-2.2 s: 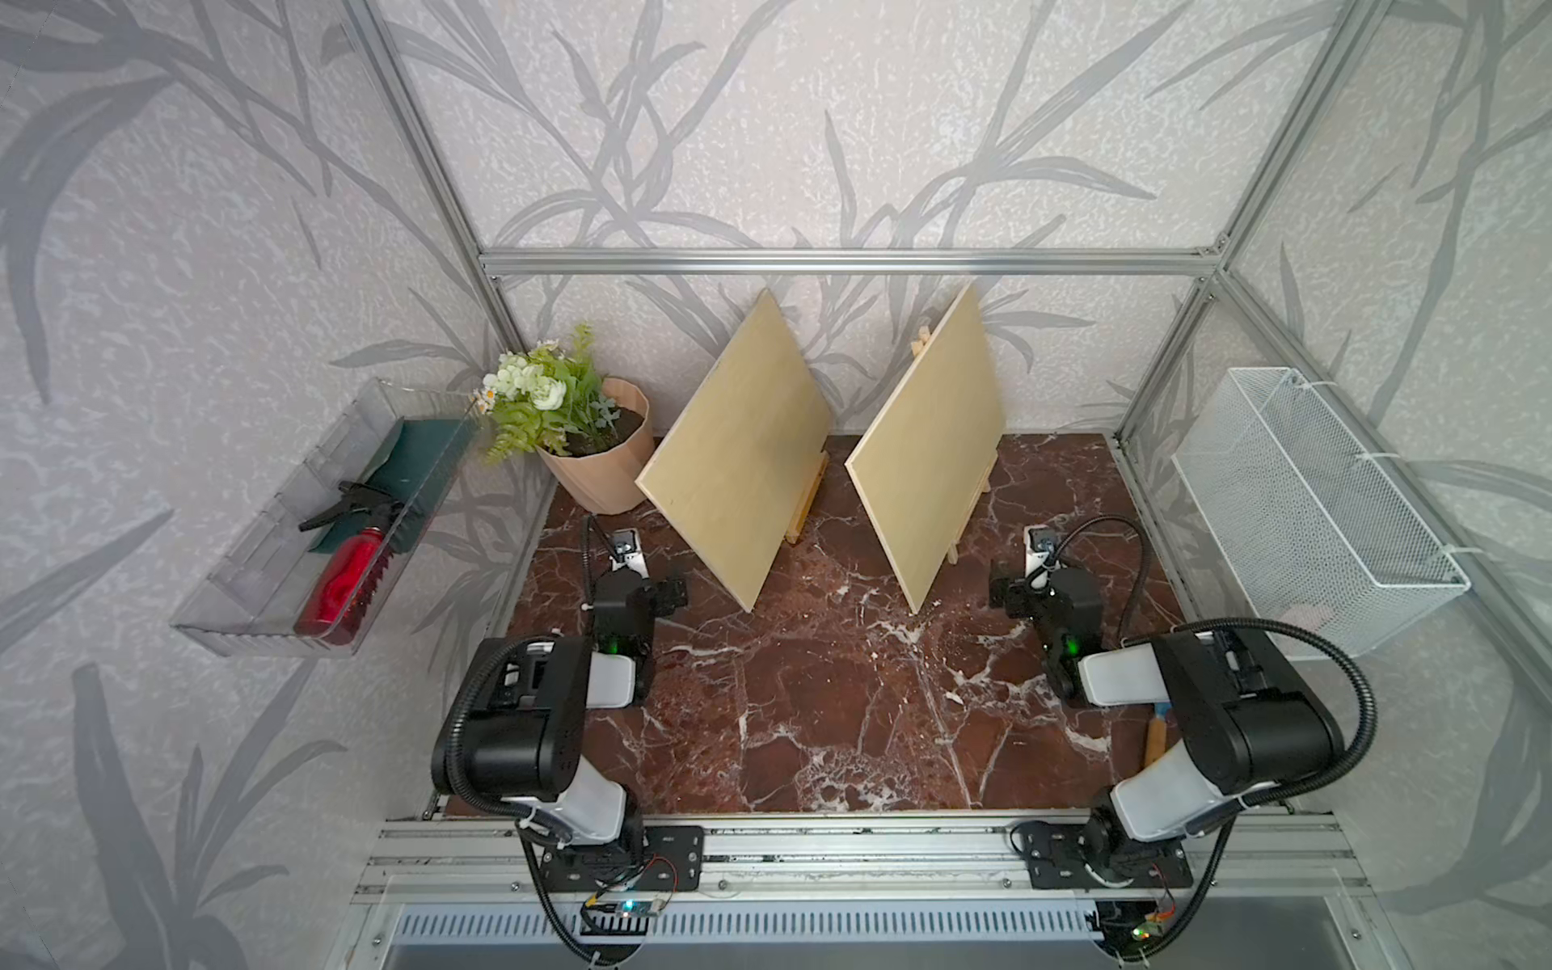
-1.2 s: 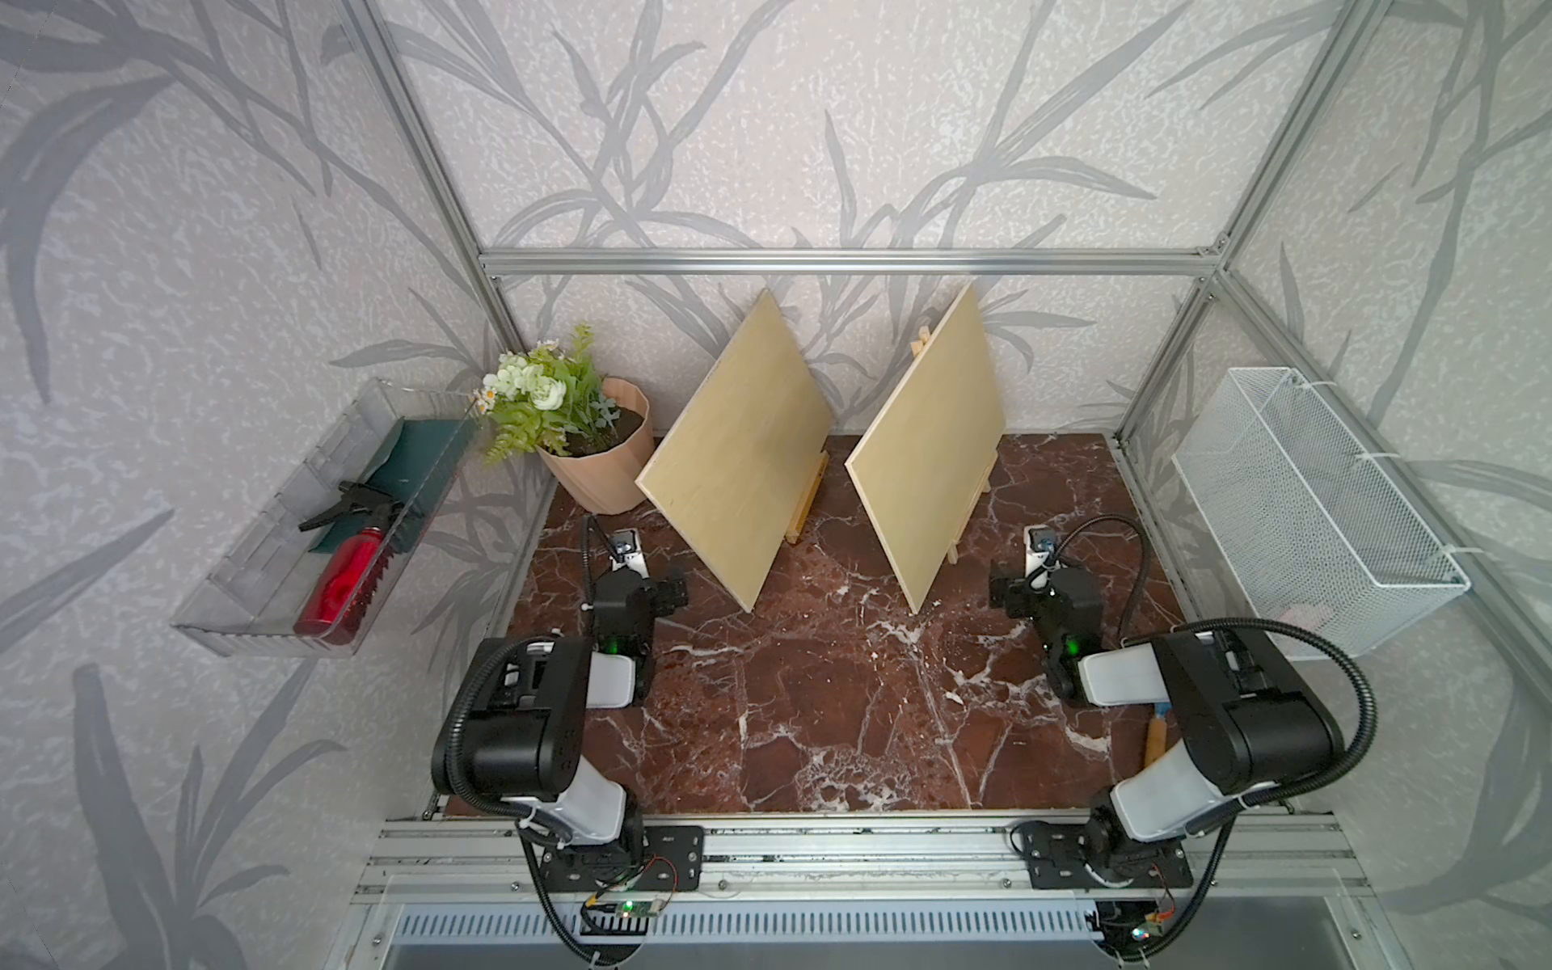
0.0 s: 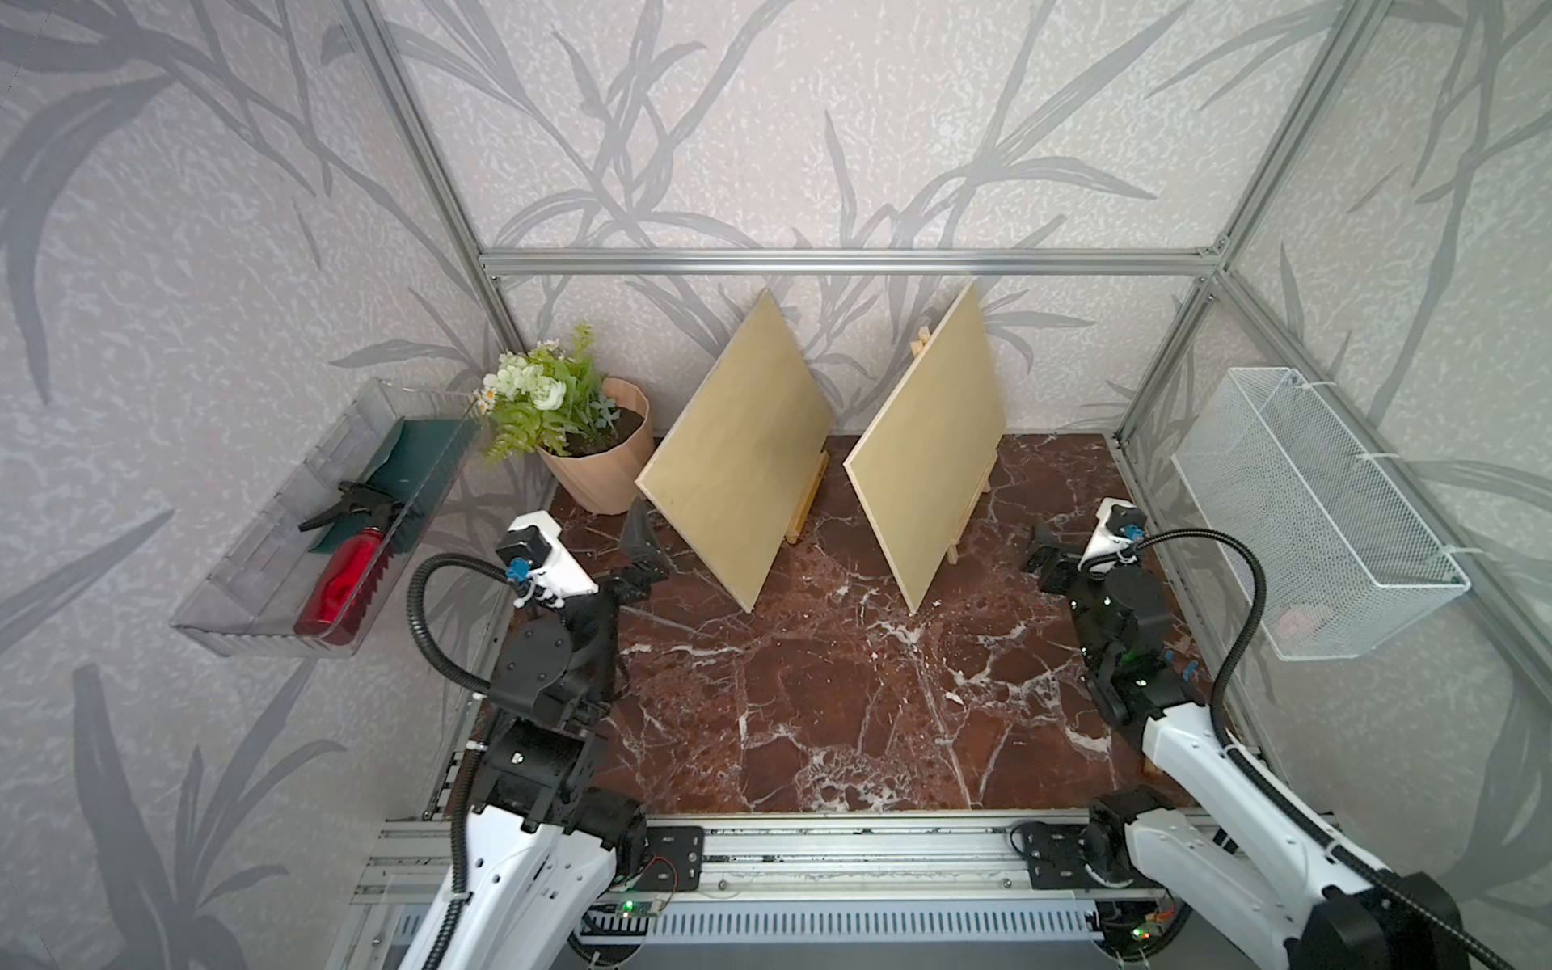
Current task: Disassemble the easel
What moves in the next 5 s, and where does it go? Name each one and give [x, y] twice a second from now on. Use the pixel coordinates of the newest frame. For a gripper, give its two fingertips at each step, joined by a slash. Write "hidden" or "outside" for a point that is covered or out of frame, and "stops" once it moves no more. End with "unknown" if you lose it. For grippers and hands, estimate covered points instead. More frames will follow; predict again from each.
robot's left gripper: [566, 519]/[642, 501] [622, 514]/[687, 503] [756, 522]/[808, 515] [851, 528]/[903, 535] [858, 494]/[893, 499] [875, 486]/[899, 491] [881, 480]/[896, 482] [880, 475]/[886, 475] [886, 476]/[891, 477] [885, 476]/[890, 477] [893, 461]/[899, 462]
robot's right gripper: [1035, 518]/[1102, 530] [1035, 529]/[1082, 551] [983, 570]/[1028, 589] [963, 602]/[1010, 617] [954, 604]/[1001, 616] [951, 608]/[998, 619] stops

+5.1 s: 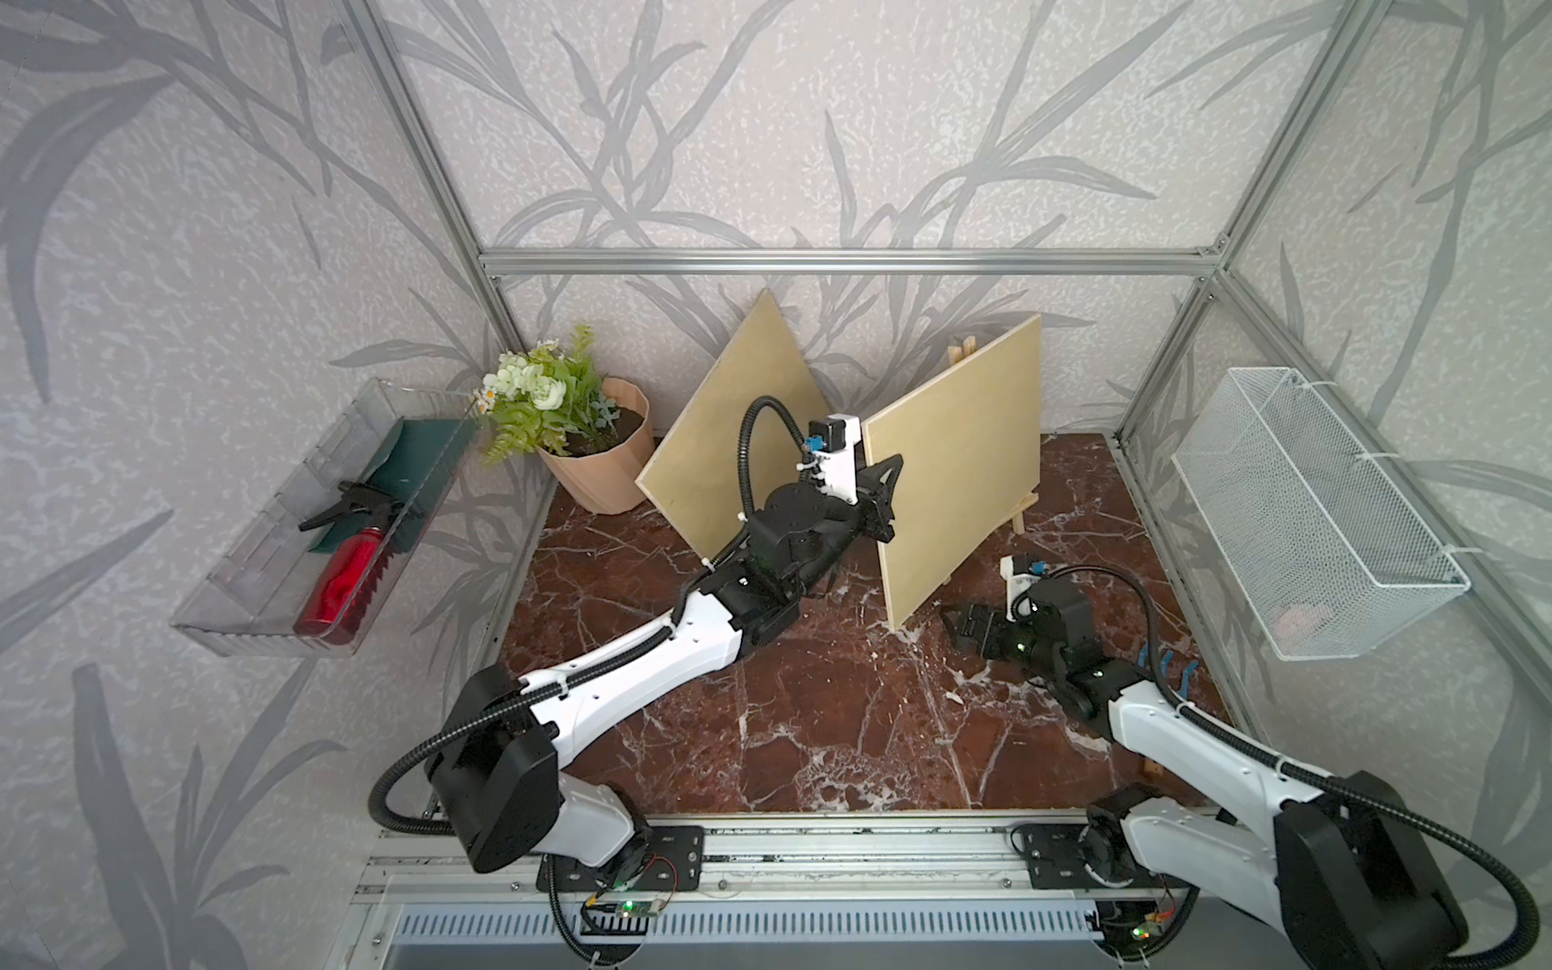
light plywood board: [958, 463] [961, 469] [964, 474] [968, 480] [951, 457] [903, 441] [863, 451] [840, 446] [832, 441] [857, 447] [873, 463]
robot's left gripper: [895, 457]/[901, 458] [892, 439]/[897, 441] [900, 424]/[906, 425] [899, 420]/[905, 421] [860, 401]/[866, 402] [786, 396]/[792, 396] [758, 441]/[763, 441] [693, 469]/[696, 469] [698, 491]/[700, 490] [714, 503]/[715, 502] [723, 509]/[725, 508]
robot's right gripper: [941, 612]/[989, 621] [943, 609]/[991, 616] [944, 608]/[993, 615] [950, 597]/[997, 602] [941, 598]/[978, 602] [949, 563]/[951, 572] [910, 536]/[903, 552] [929, 504]/[916, 513] [934, 500]/[922, 507] [948, 493]/[939, 497] [958, 500]/[953, 501]

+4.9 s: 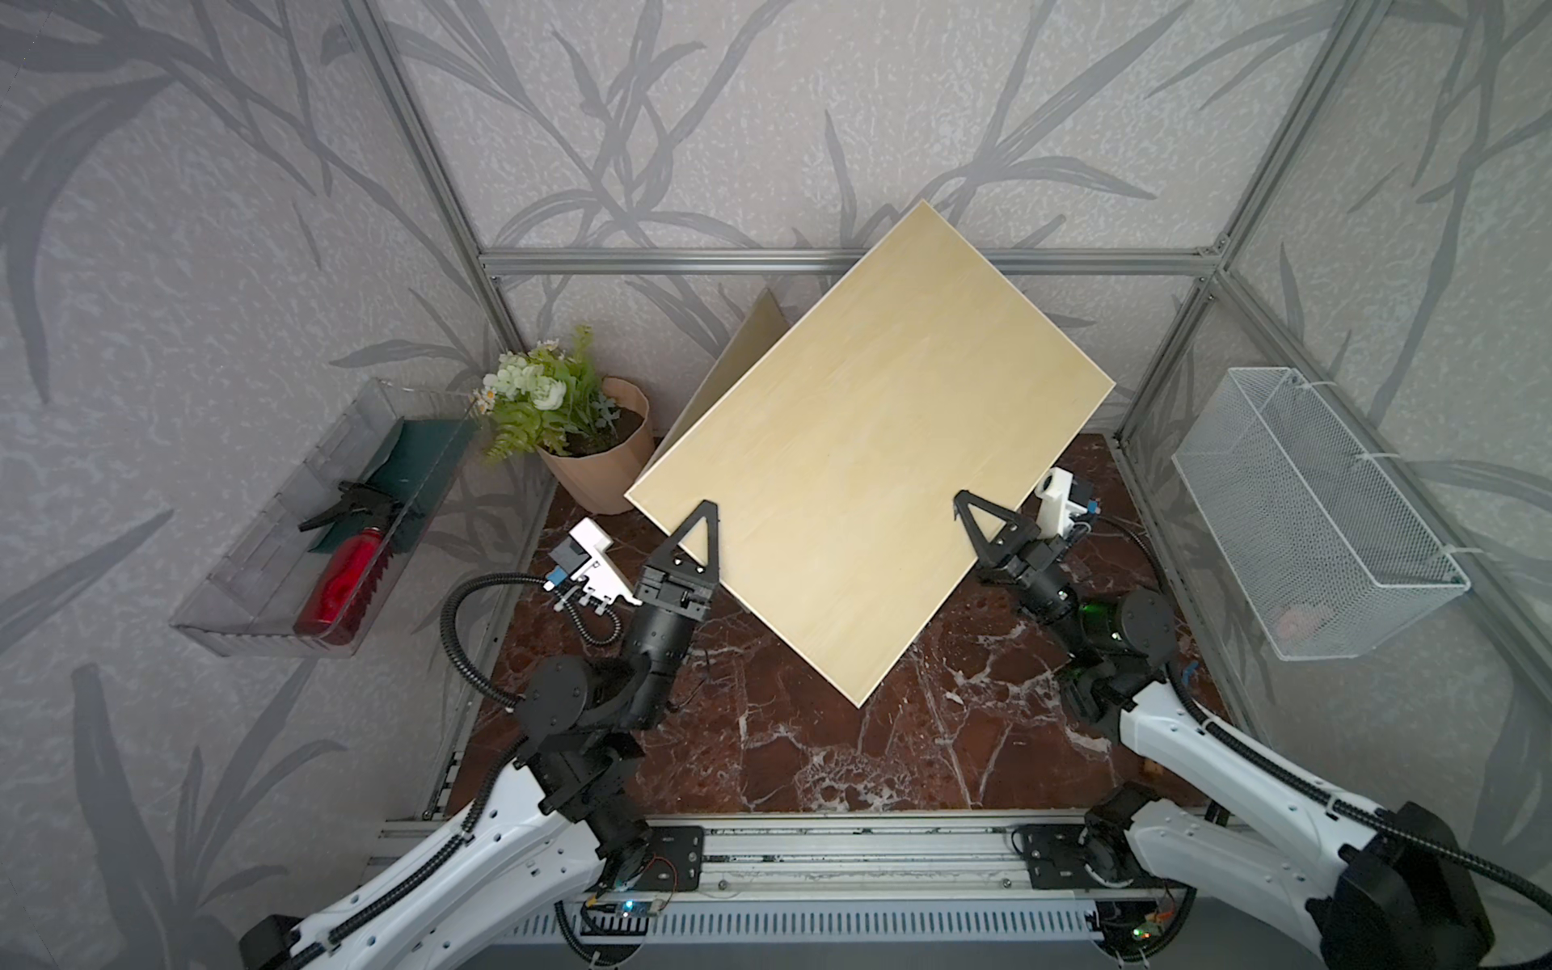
light plywood board: [873, 451] [900, 521] [936, 550] [942, 558] [945, 563] [946, 571] [958, 571] [988, 546] [1007, 526] [1008, 524] [981, 551]
robot's left gripper: [720, 506]/[720, 506] [763, 550]/[789, 550] [803, 568]/[819, 560] [825, 604]/[834, 591] [841, 611]/[846, 600] [843, 611]/[847, 607] [846, 617]/[850, 615] [870, 569]/[875, 559] [878, 543]/[881, 535] [875, 548]/[878, 545] [862, 564]/[863, 563]
robot's right gripper: [958, 496]/[953, 497] [979, 557]/[975, 559] [1002, 584]/[999, 586] [1008, 595]/[1006, 597] [1009, 591]/[1007, 594] [1011, 592]/[1009, 595] [1019, 607]/[1016, 610] [1046, 588]/[1043, 590] [1061, 574]/[1057, 575] [1062, 571]/[1058, 572] [1054, 588]/[1048, 590]

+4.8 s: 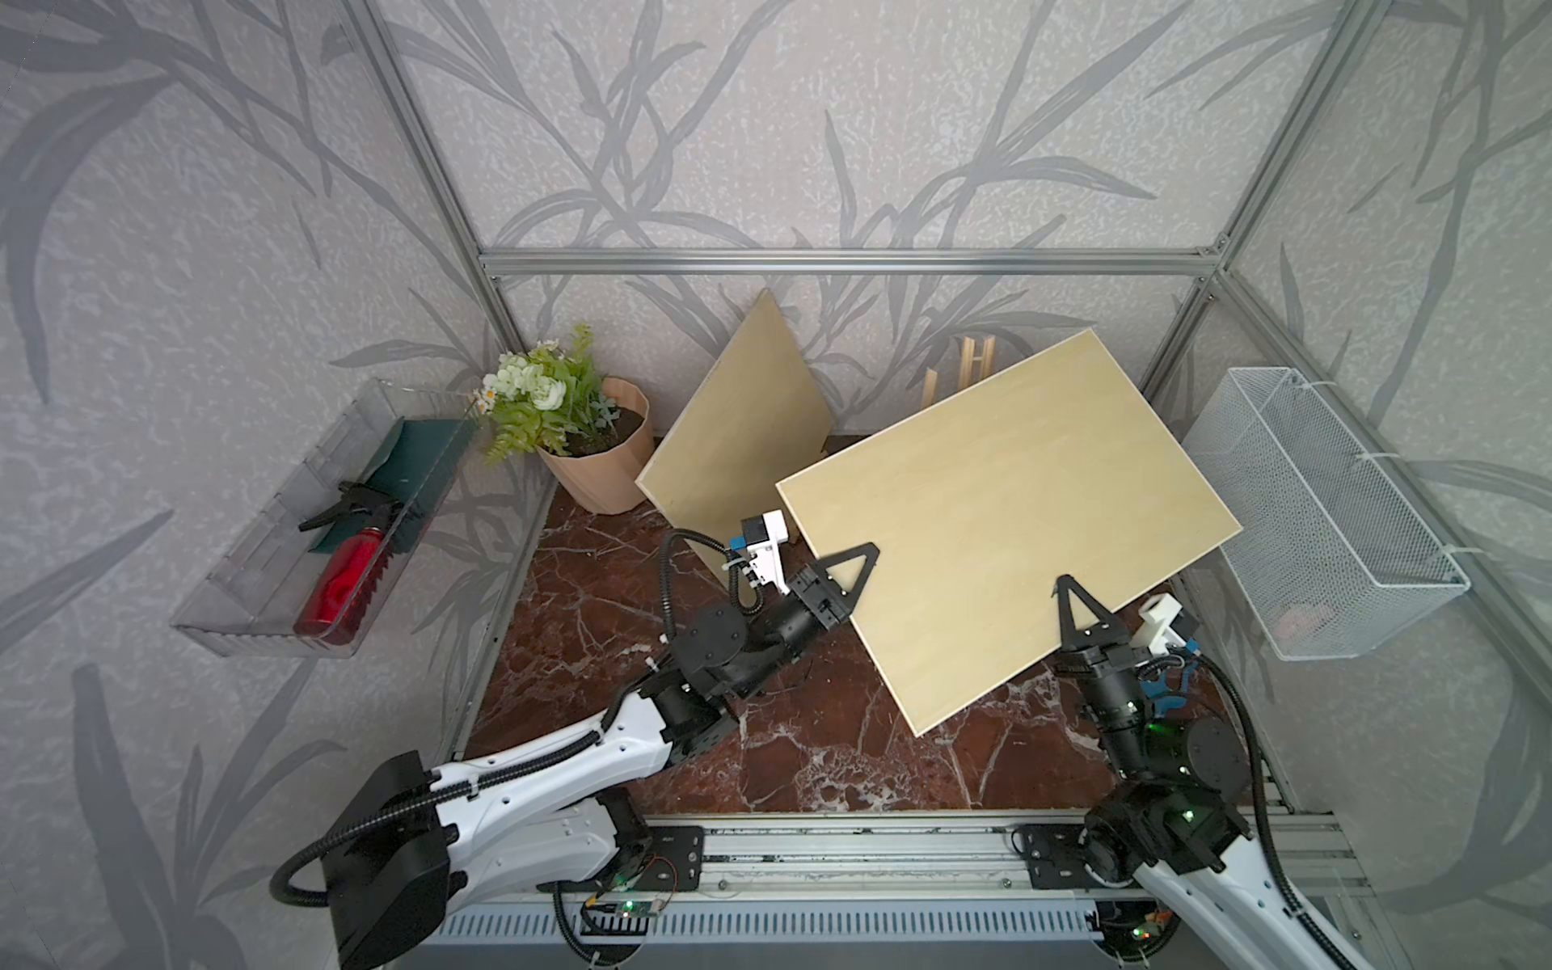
light plywood board: [1006, 526] [953, 580] [891, 644] [868, 682] [877, 691] [889, 707] [919, 715] [941, 711] [948, 694] [958, 691] [962, 680]
robot's left gripper: [875, 551]/[876, 550] [828, 598]/[830, 597] [785, 656]/[786, 655] [785, 680]/[787, 678] [787, 680]/[789, 679] [786, 688]/[789, 688] [820, 681]/[823, 680] [844, 673]/[847, 671] [848, 652]/[851, 650] [854, 648]/[857, 646] [856, 638]/[859, 636]
robot's right gripper: [1062, 576]/[1058, 578] [1021, 617]/[1021, 628] [1002, 679]/[1024, 702] [1015, 692]/[1046, 721] [1010, 675]/[1055, 701] [993, 665]/[1038, 686] [1003, 642]/[1049, 667] [1003, 623]/[1046, 649] [999, 618]/[1040, 643] stops

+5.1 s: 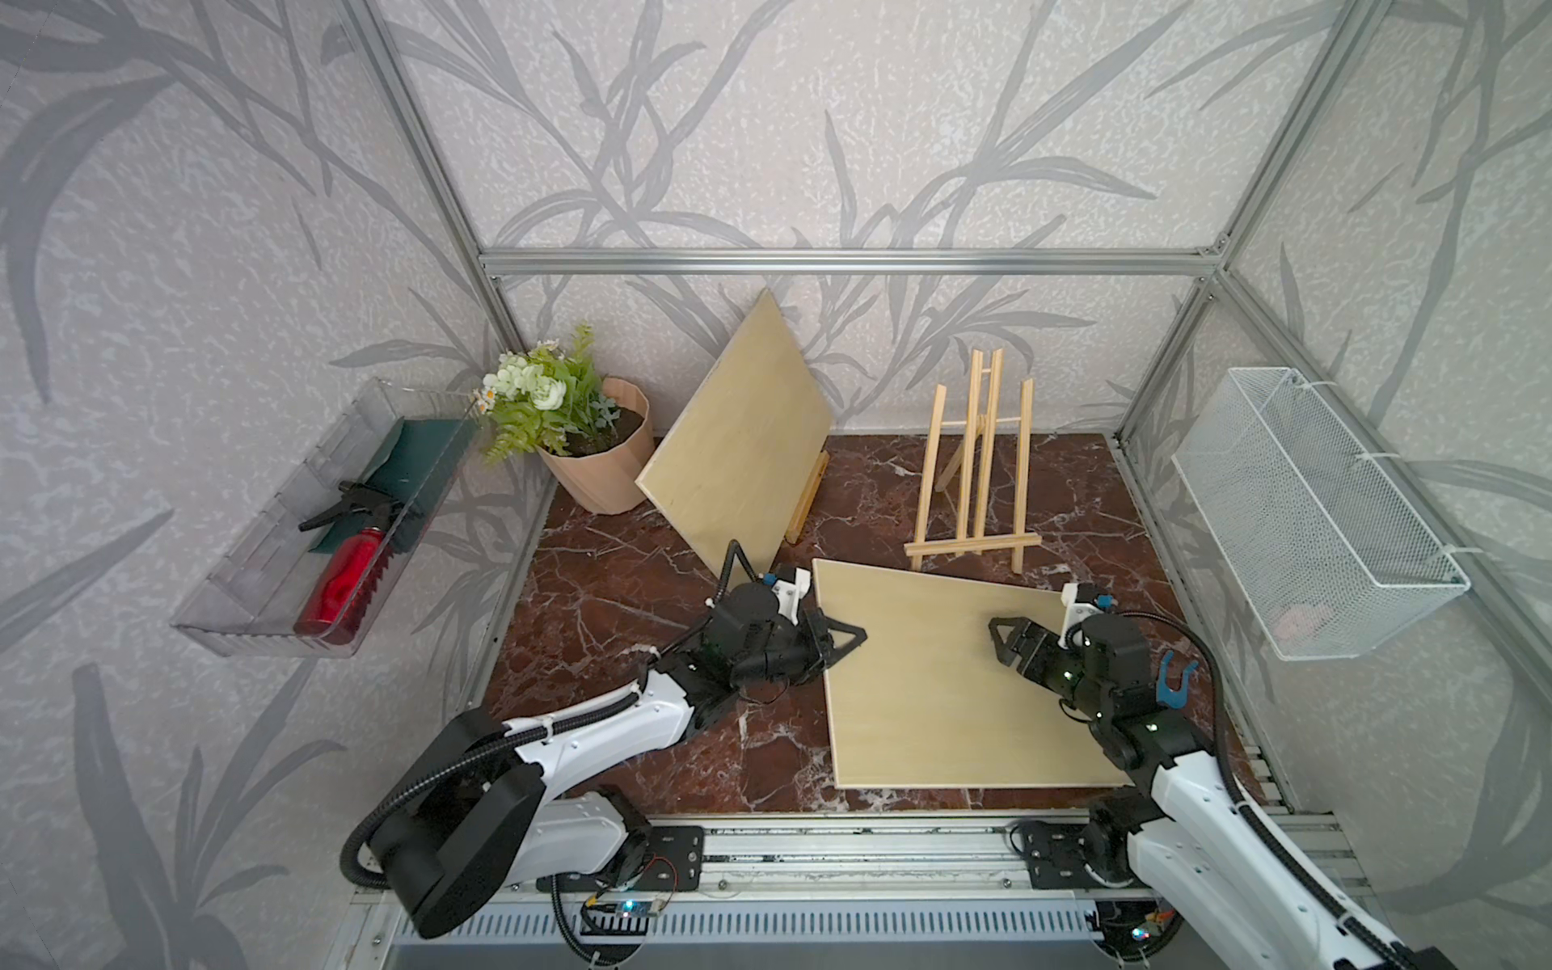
robot's left gripper: [856, 637]/[859, 634] [849, 628]/[852, 625] [852, 627]/[855, 624] [841, 639]/[849, 633] [822, 651]/[838, 643] [797, 660]/[821, 649] [809, 634]/[833, 622] [823, 633]/[880, 631] [773, 668]/[836, 677] [821, 605]/[889, 617] [838, 430]/[898, 418]
robot's right gripper: [992, 624]/[1030, 644] [992, 624]/[1031, 644] [992, 623]/[1031, 643] [992, 623]/[1031, 642] [992, 625]/[1030, 644] [991, 625]/[1030, 644] [991, 626]/[1028, 645] [989, 626]/[1025, 644] [977, 634]/[1010, 649] [957, 647]/[995, 653] [966, 634]/[1008, 637]

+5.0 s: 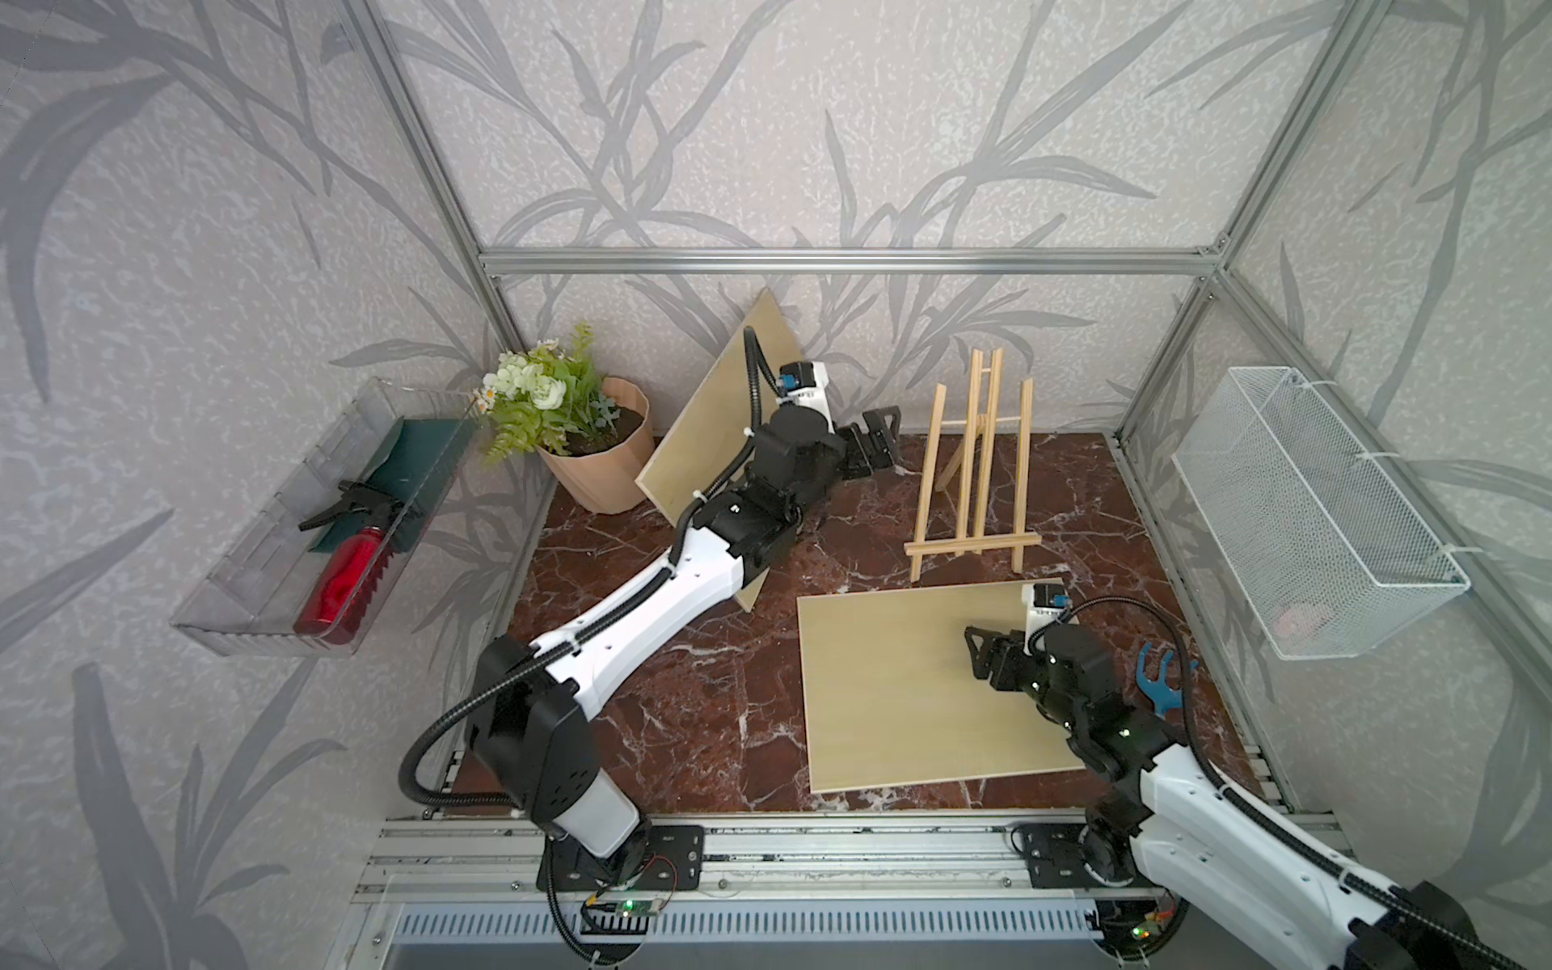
small wooden easel: [977, 470] [977, 470] [977, 470] [972, 463] [970, 460] [970, 458] [972, 455] [979, 448] [992, 458] [1009, 492] [1002, 519]
robot's left gripper: [839, 425]/[898, 414] [842, 451]/[893, 451] [848, 459]/[899, 464] [847, 462]/[898, 467] [848, 460]/[899, 466] [849, 461]/[900, 466] [850, 461]/[901, 468] [850, 462]/[901, 468] [850, 462]/[900, 468] [856, 465]/[899, 471] [889, 486]/[924, 491]
robot's right gripper: [967, 632]/[1009, 635] [948, 506]/[998, 507] [953, 466]/[1003, 466] [944, 468]/[985, 466] [952, 469]/[996, 469] [949, 464]/[990, 465] [950, 467]/[978, 469] [953, 463]/[977, 463] [968, 448]/[993, 447] [977, 511]/[999, 509] [976, 534]/[996, 530]

